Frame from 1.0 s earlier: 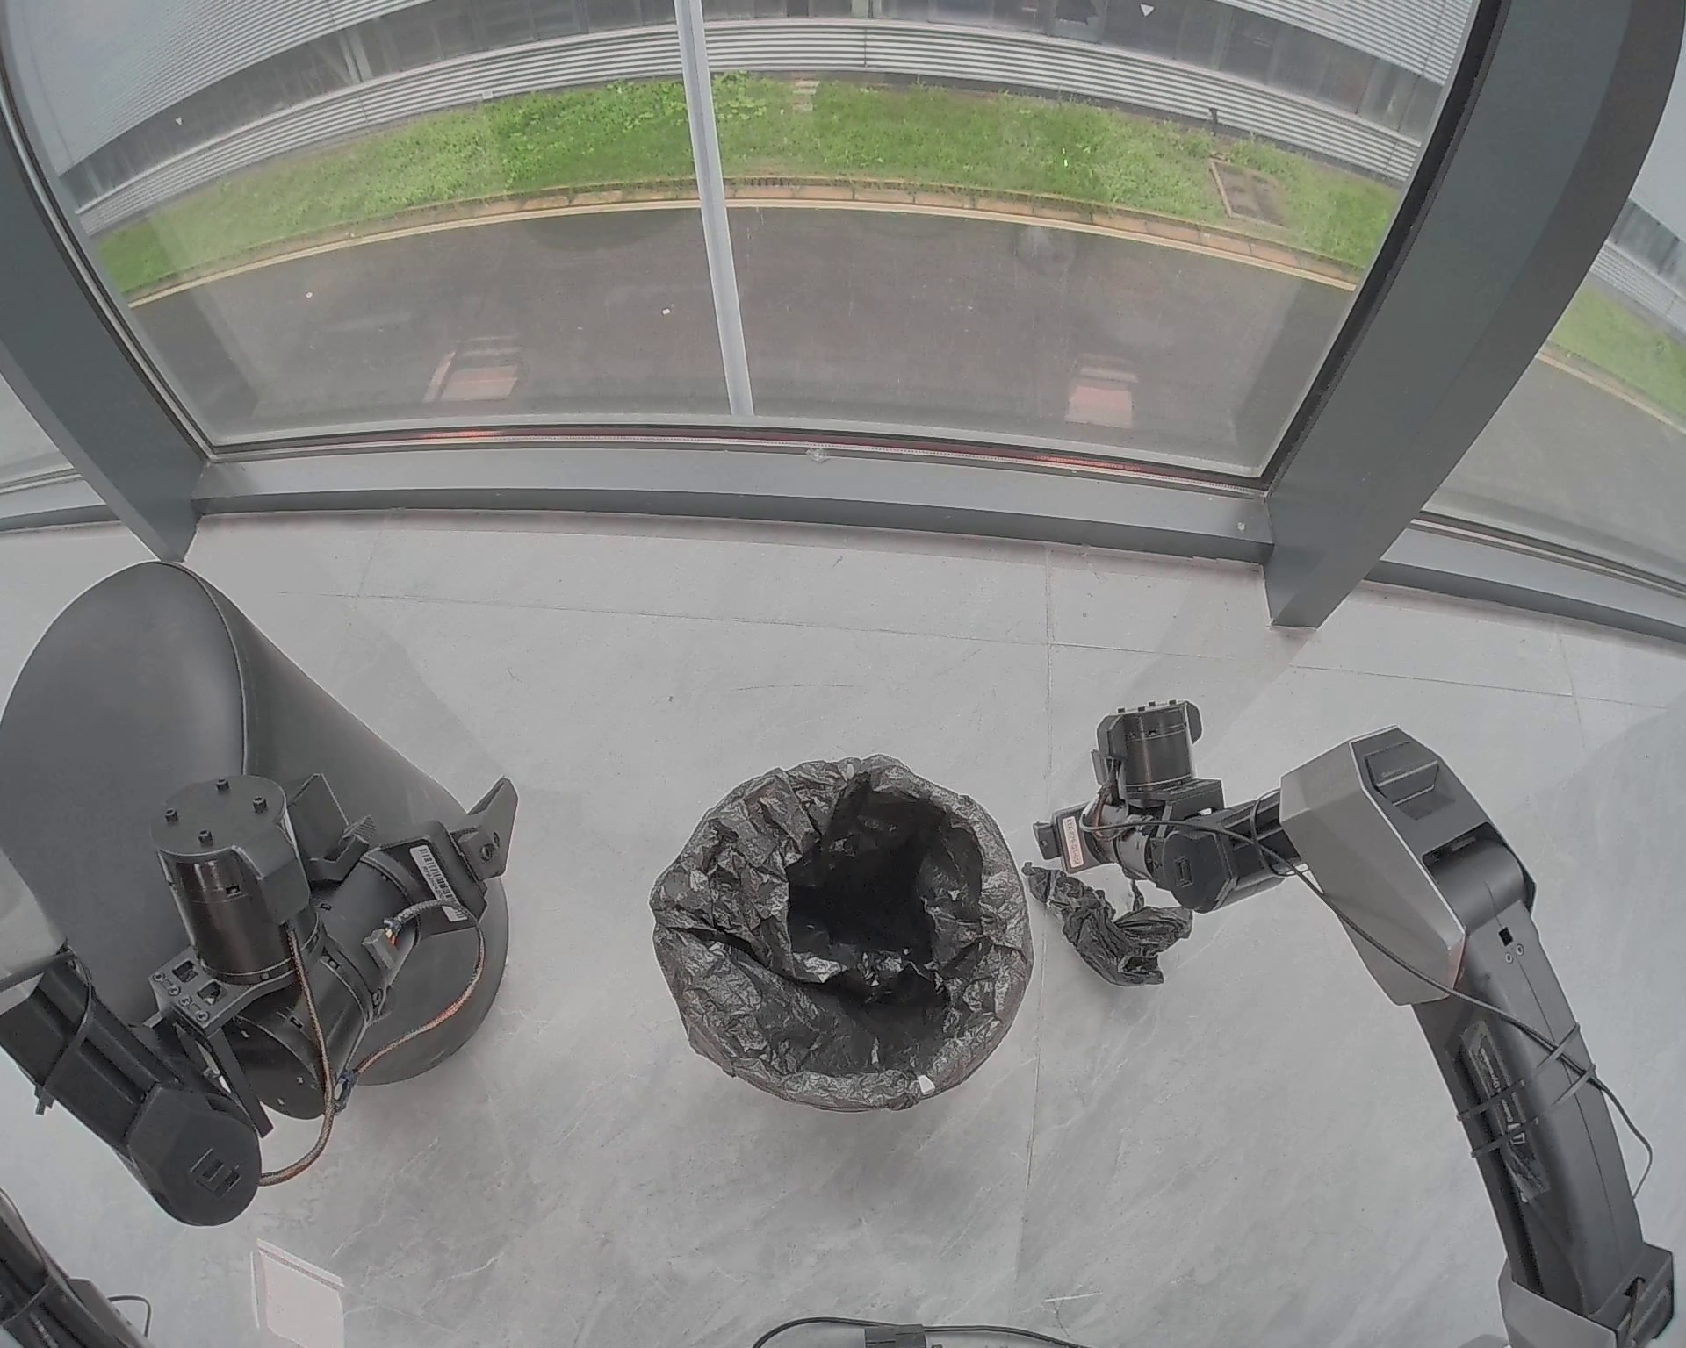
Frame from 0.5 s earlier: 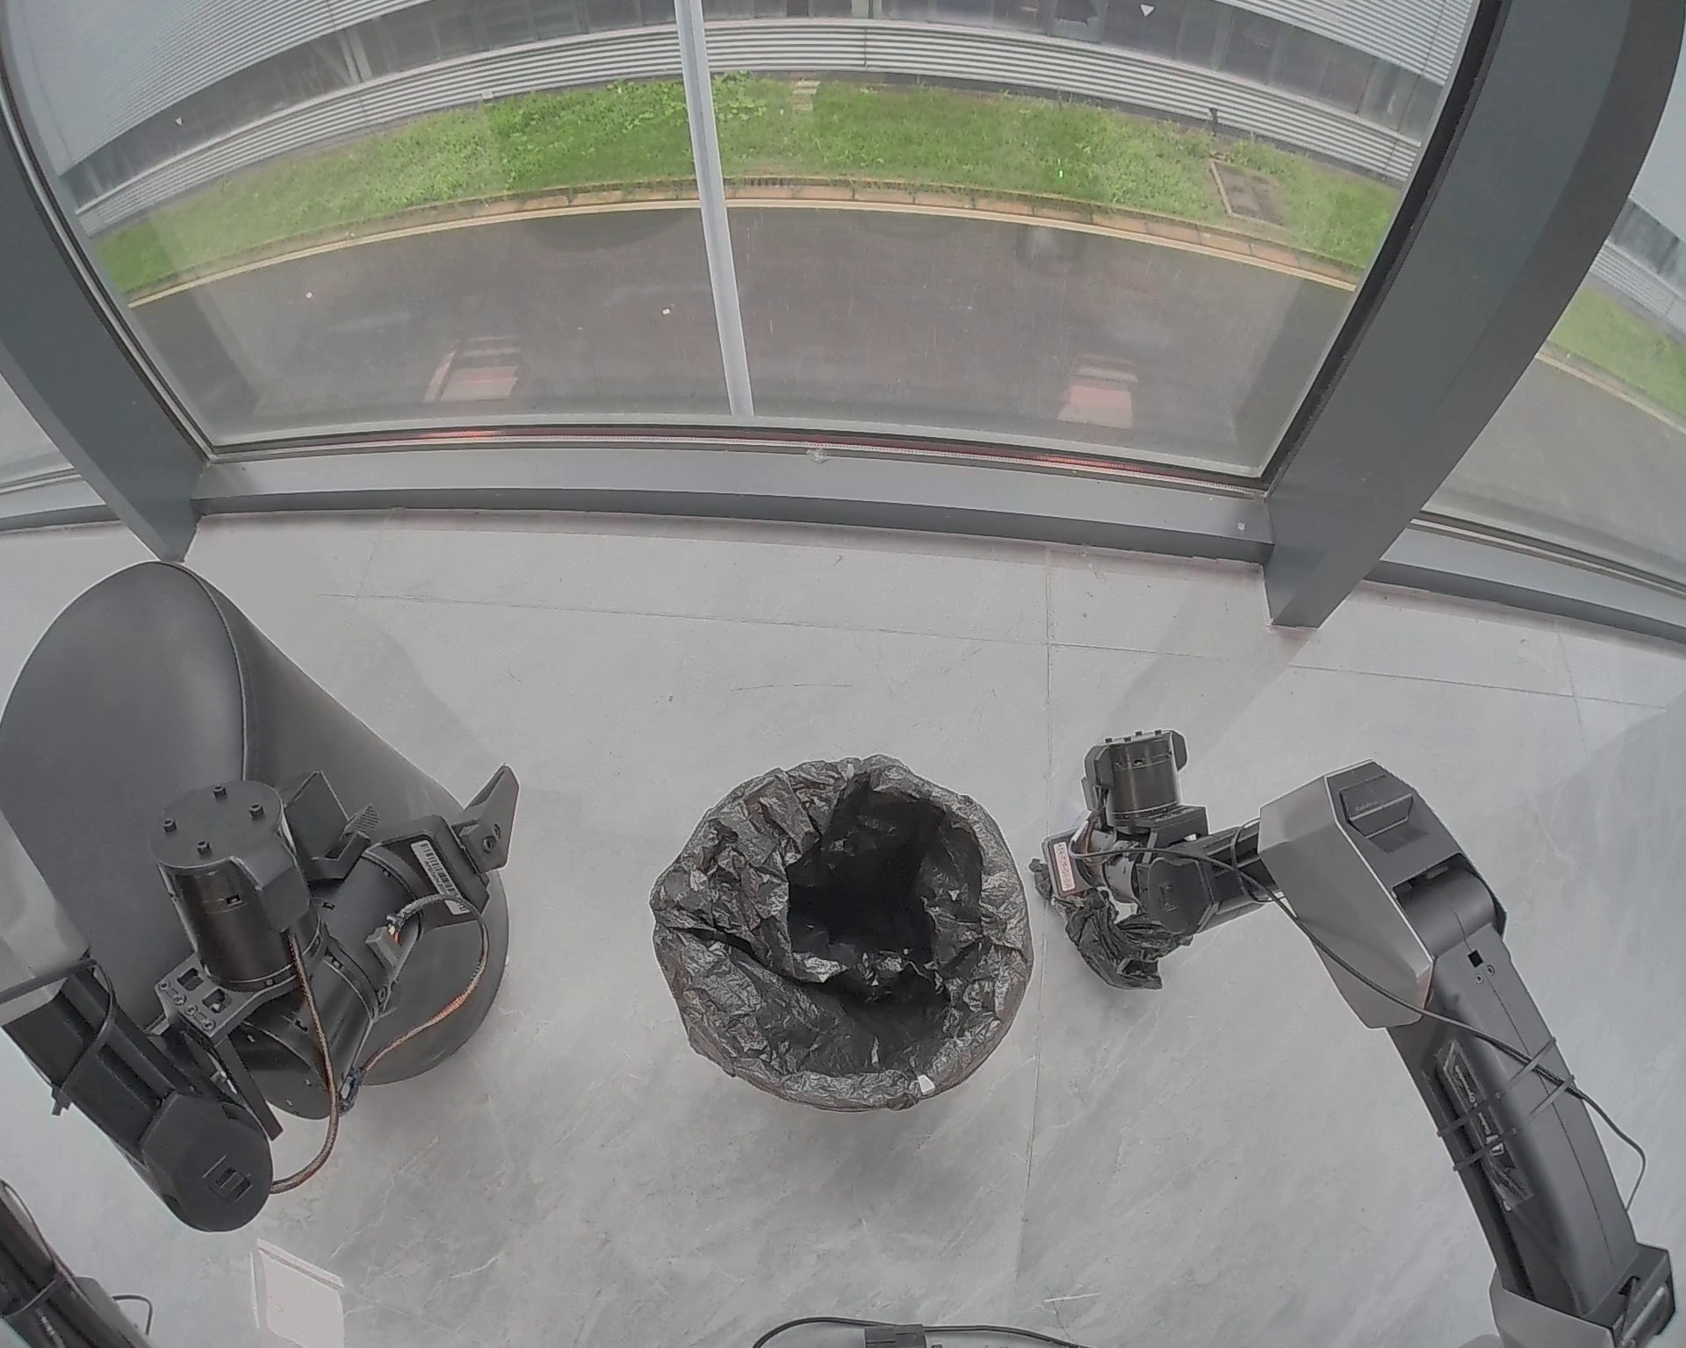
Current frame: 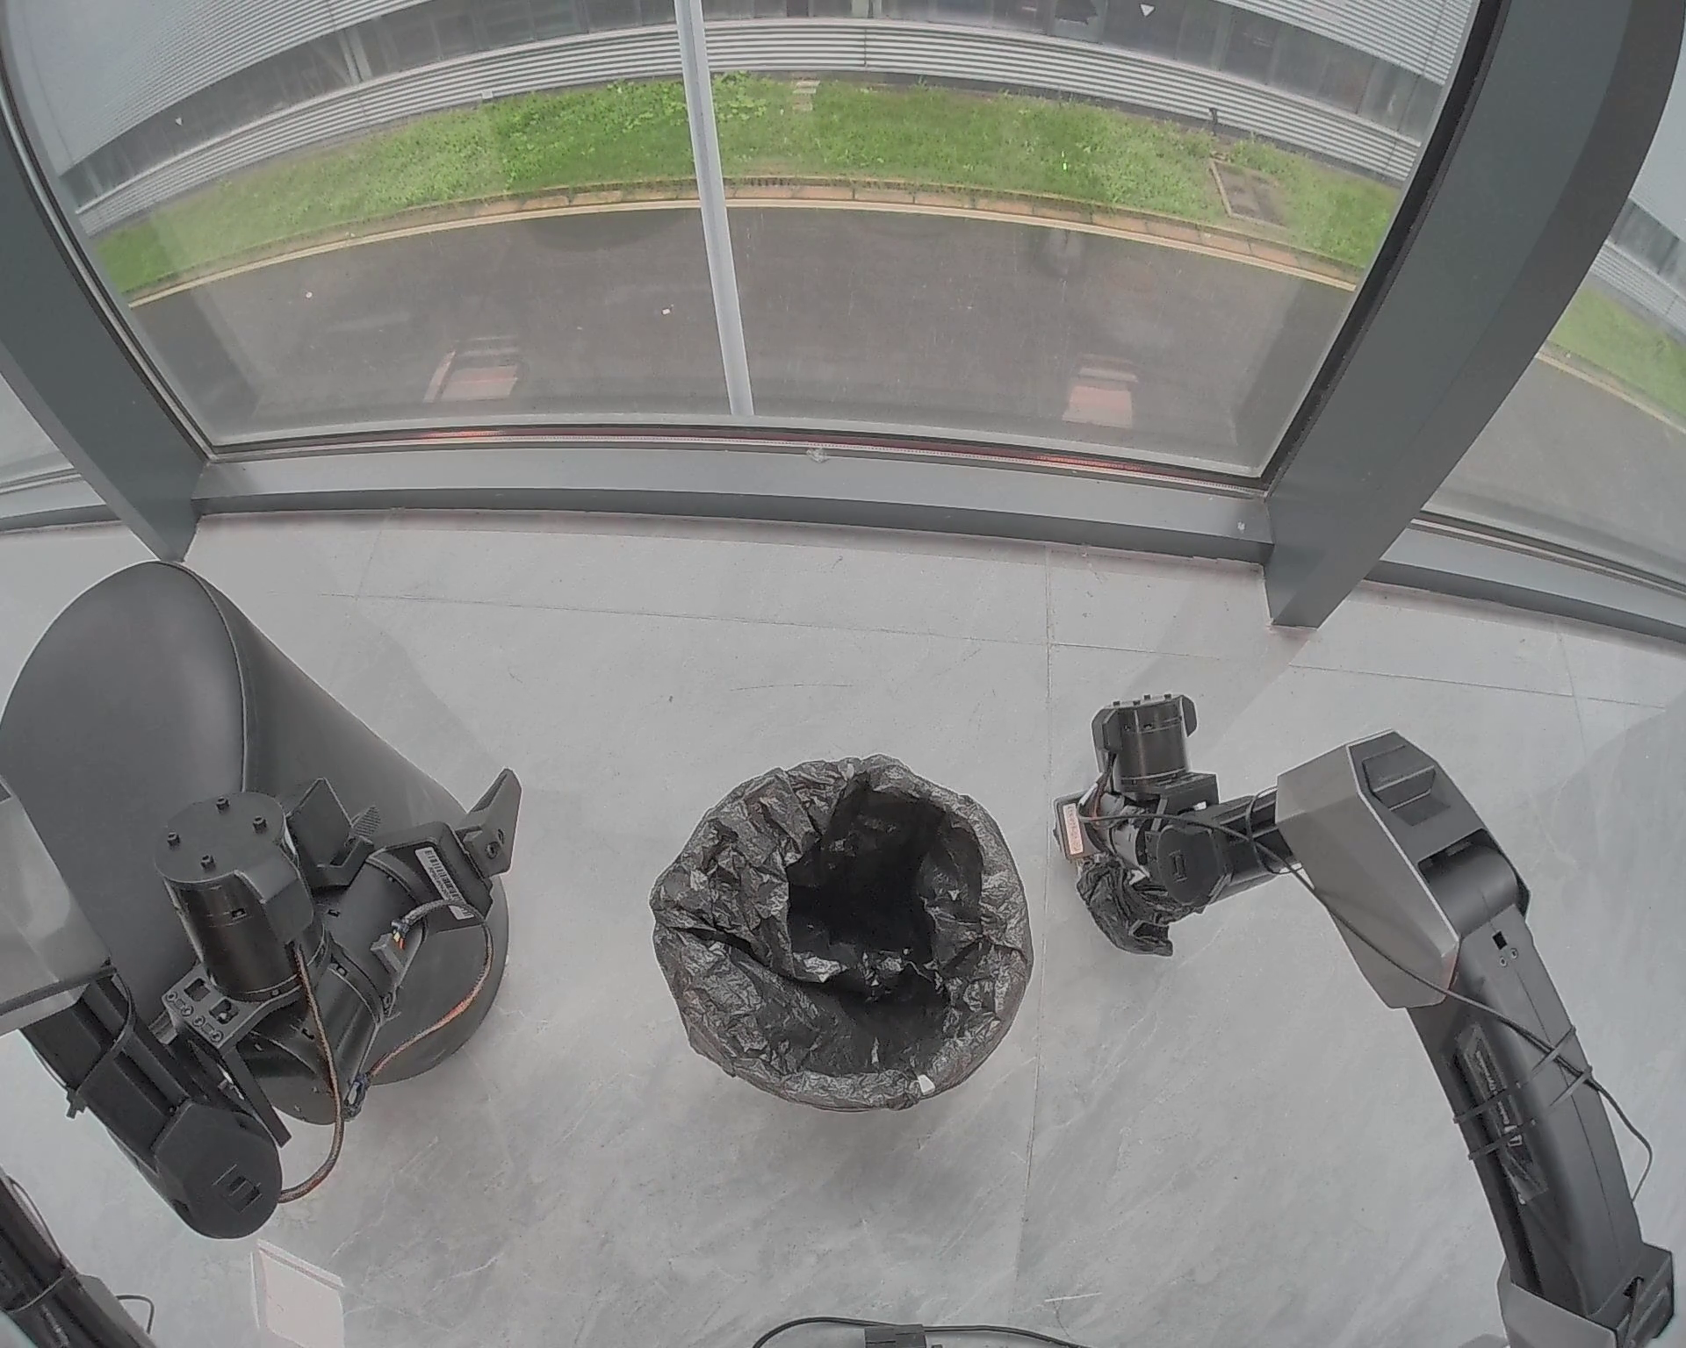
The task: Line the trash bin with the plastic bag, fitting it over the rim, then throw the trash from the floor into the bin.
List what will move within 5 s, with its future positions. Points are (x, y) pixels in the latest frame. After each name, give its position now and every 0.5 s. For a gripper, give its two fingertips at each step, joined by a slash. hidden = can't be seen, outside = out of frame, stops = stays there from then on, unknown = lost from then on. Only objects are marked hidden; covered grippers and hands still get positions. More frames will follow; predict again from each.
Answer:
crumpled black plastic trash: (1122, 895) (1061, 897) (1001, 899) (919, 929) (876, 973) (867, 978) (867, 975) hidden hidden hidden (869, 979)
white paper: hidden hidden hidden (838, 735) (794, 808) (803, 845) (835, 898) hidden hidden hidden hidden
robot's left gripper: (389, 827)/(518, 796) (384, 819)/(512, 787) (352, 816)/(485, 795) (144, 908)/(272, 901) outside/(78, 1030) (18, 1101)/(108, 1107) (25, 1126)/(118, 1141) (21, 1125)/(115, 1140) (25, 1129)/(110, 1137) (50, 1136)/(132, 1153) (51, 1138)/(134, 1154)
robot's right gripper: (1093, 802)/(1100, 801) (1085, 675)/(1093, 673) (921, 687)/(932, 684) (818, 760)/(829, 756) (772, 839)/(782, 835) (802, 832)/(811, 829) (754, 844)/(874, 800) (697, 886)/(827, 836) (742, 924)/(861, 880) (770, 927)/(883, 887) (771, 941)/(882, 900)

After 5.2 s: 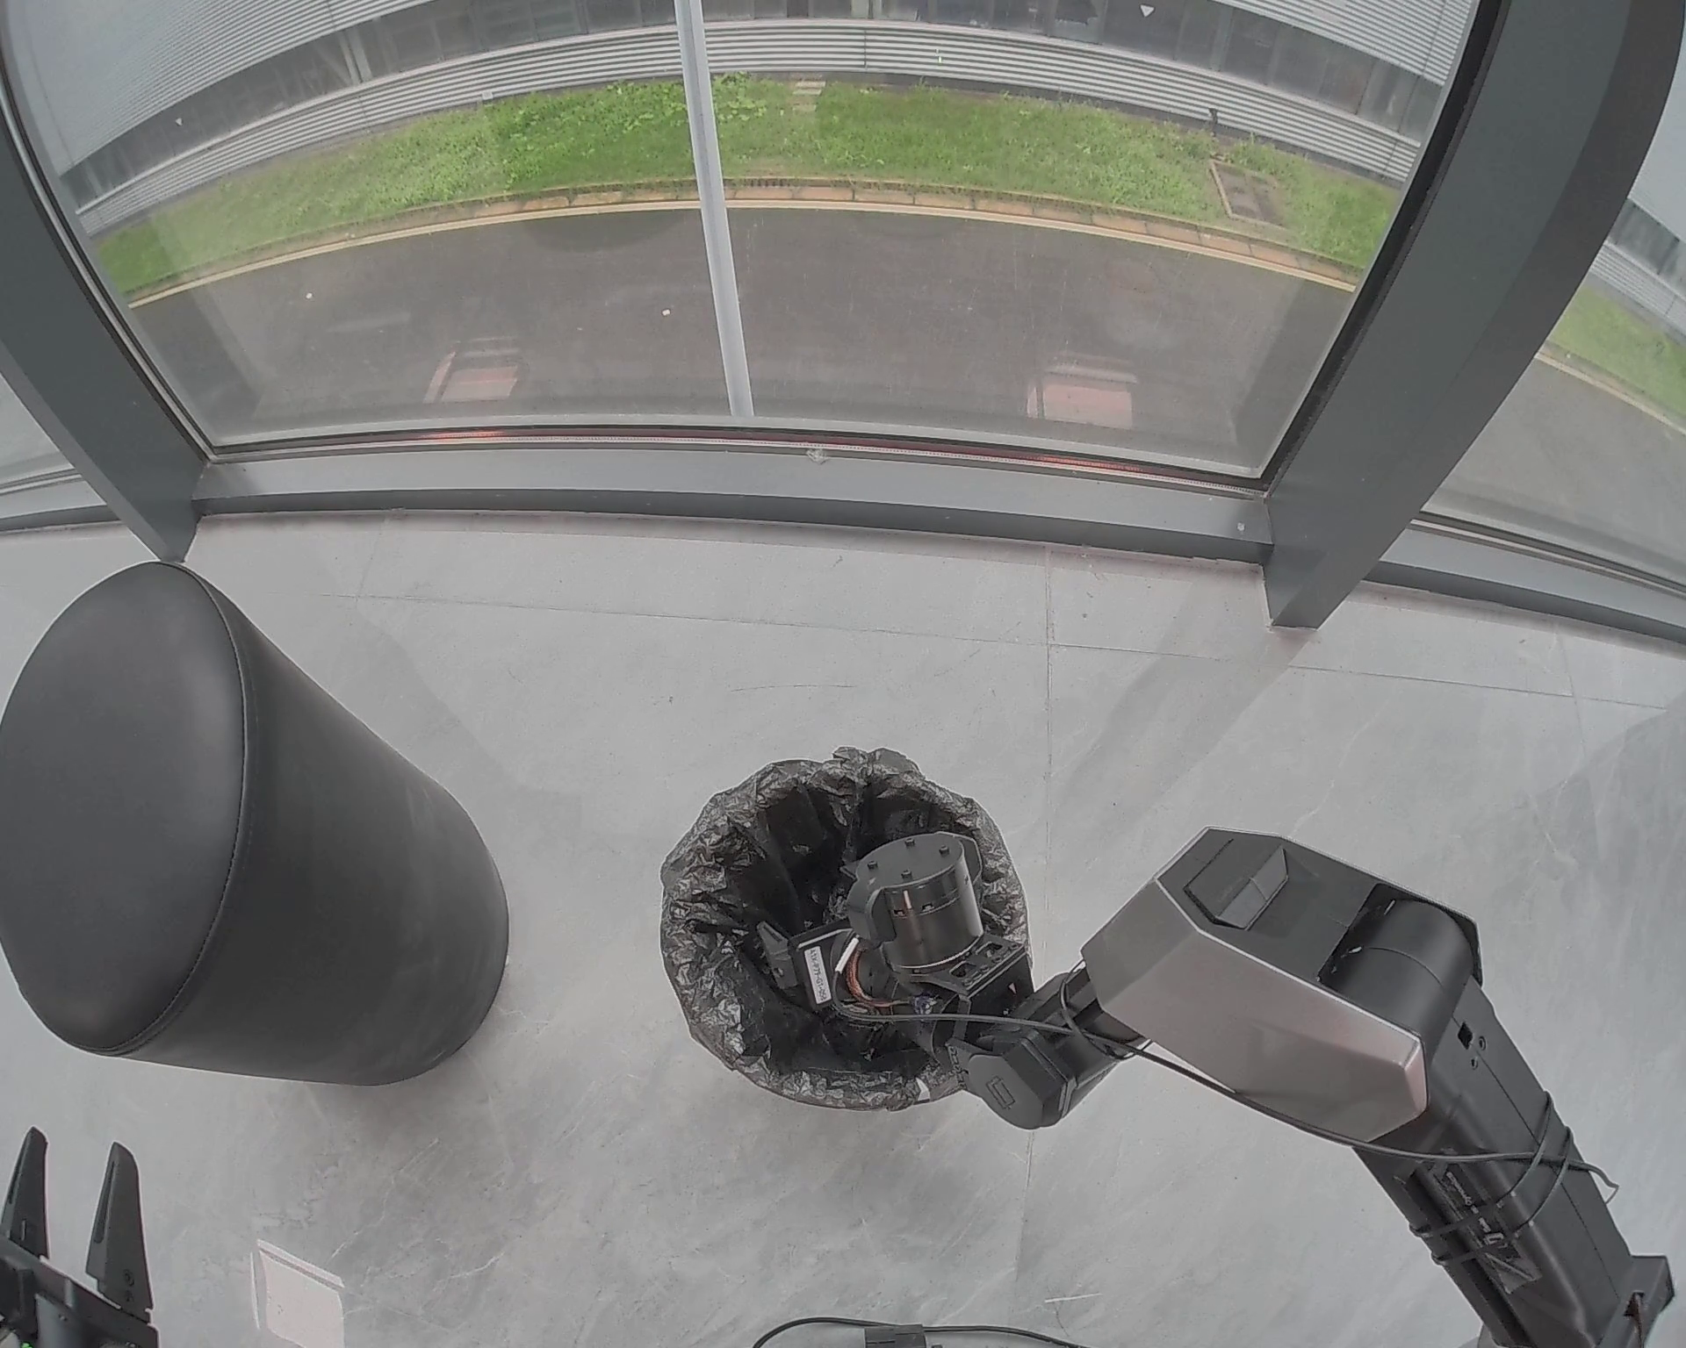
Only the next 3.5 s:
robot's left gripper: (51, 1138)/(133, 1154) (39, 1126)/(134, 1154) (52, 1129)/(157, 1173) (85, 1151)/(205, 1212) stops
robot's right gripper: (769, 928)/(882, 887) (762, 899)/(892, 848) (786, 751)/(944, 704) (942, 604)/(1109, 572) (1336, 638)/(1467, 622) (1675, 789)/outside (1634, 1074)/outside (1598, 1123)/outside

